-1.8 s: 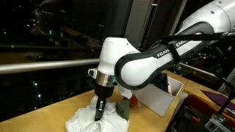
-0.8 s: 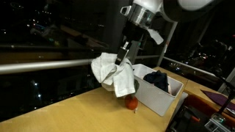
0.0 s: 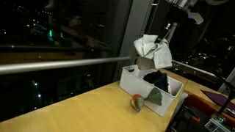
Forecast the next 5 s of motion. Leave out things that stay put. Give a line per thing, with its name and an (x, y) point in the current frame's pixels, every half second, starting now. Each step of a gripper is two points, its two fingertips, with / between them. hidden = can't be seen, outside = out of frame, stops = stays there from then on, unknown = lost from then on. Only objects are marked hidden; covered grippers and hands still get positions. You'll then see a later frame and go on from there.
white cloth: (153, 52) (152, 62) (151, 71) (149, 80) stops
red plush radish with green leaves: (146, 100) (148, 104) (151, 109) (153, 113) (153, 113) (153, 113) (153, 113) (153, 113) (154, 114) (155, 115) (148, 107)
gripper: (156, 43)/(156, 44) (161, 43)/(161, 44) (165, 42)/(164, 45) (150, 53)/(151, 59) (143, 69)/(149, 78) (145, 77)/(157, 86) (140, 86)/(152, 95) (140, 96)/(151, 104) (142, 100)/(153, 109) (146, 104)/(150, 108) (140, 100)/(142, 102)

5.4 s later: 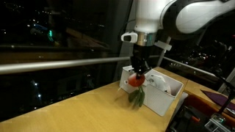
red plush radish with green leaves: (136, 88) (151, 56) hidden hidden hidden hidden hidden hidden hidden hidden hidden
gripper: (136, 76)/(138, 78) (151, 45)/(152, 46) (157, 45)/(160, 48) (152, 46)/(158, 54) (134, 65)/(135, 74) (110, 105)/(100, 124) (102, 127)/outside (108, 129)/outside outside outside outside

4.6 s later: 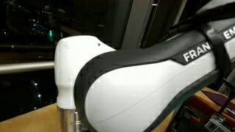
brown plush animal: hidden hidden hidden hidden hidden hidden (113, 130) (141, 109) (163, 66) (173, 48) (165, 61)
gripper: outside outside outside outside outside outside outside (124, 89)/(123, 91) (149, 48)/(148, 49) (165, 31)/(165, 31) (166, 31)/(166, 31)

